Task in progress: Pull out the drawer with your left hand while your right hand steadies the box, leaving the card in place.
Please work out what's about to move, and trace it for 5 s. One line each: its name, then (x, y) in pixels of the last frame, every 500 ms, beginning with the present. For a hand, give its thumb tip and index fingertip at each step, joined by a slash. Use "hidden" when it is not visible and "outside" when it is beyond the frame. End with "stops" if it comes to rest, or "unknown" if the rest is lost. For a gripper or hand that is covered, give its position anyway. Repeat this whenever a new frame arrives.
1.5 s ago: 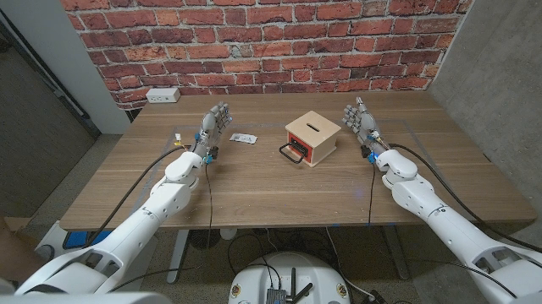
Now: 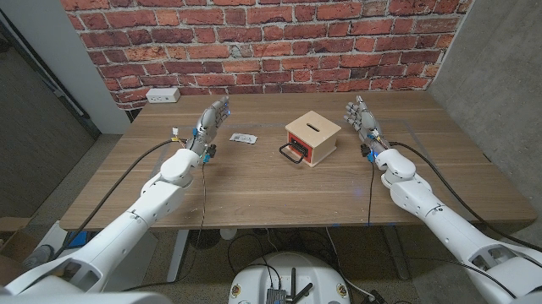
left robot hand: (222, 106)/(225, 97) (227, 106)/(234, 97) (233, 106)/(242, 97) (238, 106)/(251, 96) (252, 112)/(262, 100) (266, 117)/(273, 104) (272, 124)/(279, 110) (271, 132)/(283, 118) (271, 140)/(287, 125) (273, 149)/(289, 134) (274, 156)/(289, 139)
right robot hand: (359, 106)/(358, 96) (360, 106)/(360, 97) (362, 107)/(361, 97) (363, 107)/(362, 98) (364, 108)/(363, 99) (365, 109)/(363, 100) (365, 109)/(364, 101) (365, 110)/(364, 101) stops

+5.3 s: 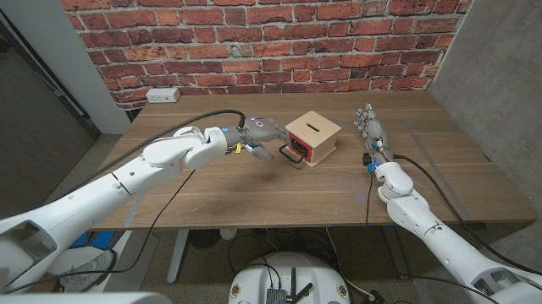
left robot hand: (274, 160)/(289, 142) (274, 164)/(290, 146) (276, 166)/(292, 149) (278, 167)/(293, 150) (279, 169)/(294, 151) (281, 170)/(295, 153) (283, 172)/(297, 155) stops
right robot hand: (369, 113)/(368, 104) (365, 113)/(364, 104) (360, 112)/(357, 104) (353, 113)/(349, 105) (342, 112)/(343, 105) (335, 112)/(339, 106) (330, 115)/(335, 107) (326, 117)/(332, 108) (321, 120)/(327, 108) (316, 123)/(323, 110) (313, 124)/(320, 111)

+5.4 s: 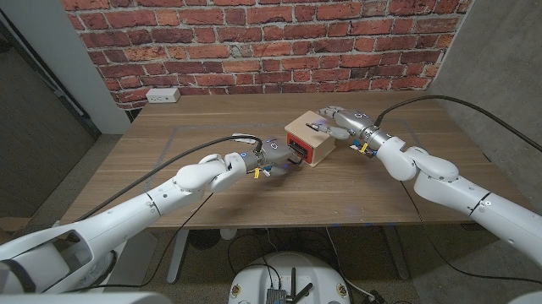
right robot hand: (311, 125)/(318, 111) (310, 129)/(316, 115) (311, 133)/(316, 120) stops

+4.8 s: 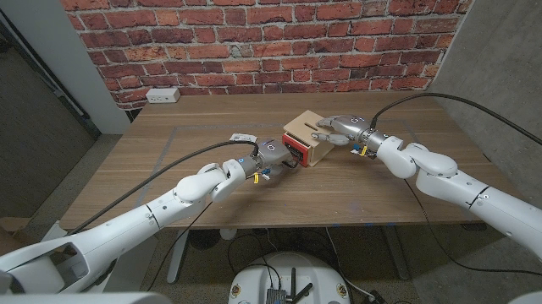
wooden drawer with red front and black handle: (302, 144) (301, 145) (300, 146) (298, 148) (296, 150) (294, 151) (293, 152) stops
left robot hand: (282, 171)/(288, 159) (282, 171)/(287, 160) (280, 173)/(286, 162) (278, 174)/(284, 163) (277, 176)/(283, 165) (276, 177)/(281, 166) (274, 178)/(280, 167) stops

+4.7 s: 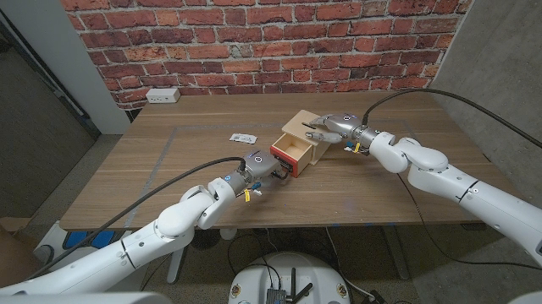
wooden drawer with red front and black handle: (290, 155) (290, 155) (291, 155) (291, 155) (291, 155) (290, 155) (289, 156) (287, 157) (285, 157) (281, 159) (277, 160)
left robot hand: (273, 180)/(278, 171) (273, 181)/(278, 171) (274, 181)/(280, 171) (275, 182)/(281, 171) (276, 182)/(282, 172) (277, 182)/(282, 173) (275, 182)/(280, 174) (273, 182)/(278, 174) (271, 183)/(275, 175) (265, 184)/(269, 175) (260, 185)/(265, 176)

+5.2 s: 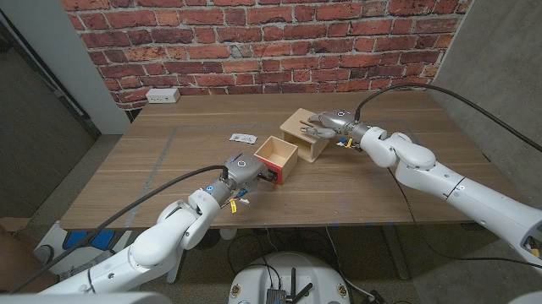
left robot hand: (258, 186)/(263, 177) (257, 188)/(261, 178) (259, 190)/(264, 179) (261, 191)/(268, 180) (263, 192)/(271, 180) (263, 190)/(273, 178) (264, 186)/(273, 175) (260, 173)/(266, 163) (256, 161)/(259, 151) (252, 149)/(252, 139) (247, 138)/(242, 127)
right robot hand: (301, 130)/(308, 119) (301, 130)/(308, 119) (301, 130)/(308, 119) (301, 130)/(308, 119) (301, 130)/(308, 119) (301, 128)/(308, 118) (302, 124)/(308, 114) (306, 119)/(313, 110) (310, 113)/(318, 105) (314, 108)/(323, 101) (322, 103)/(329, 97)

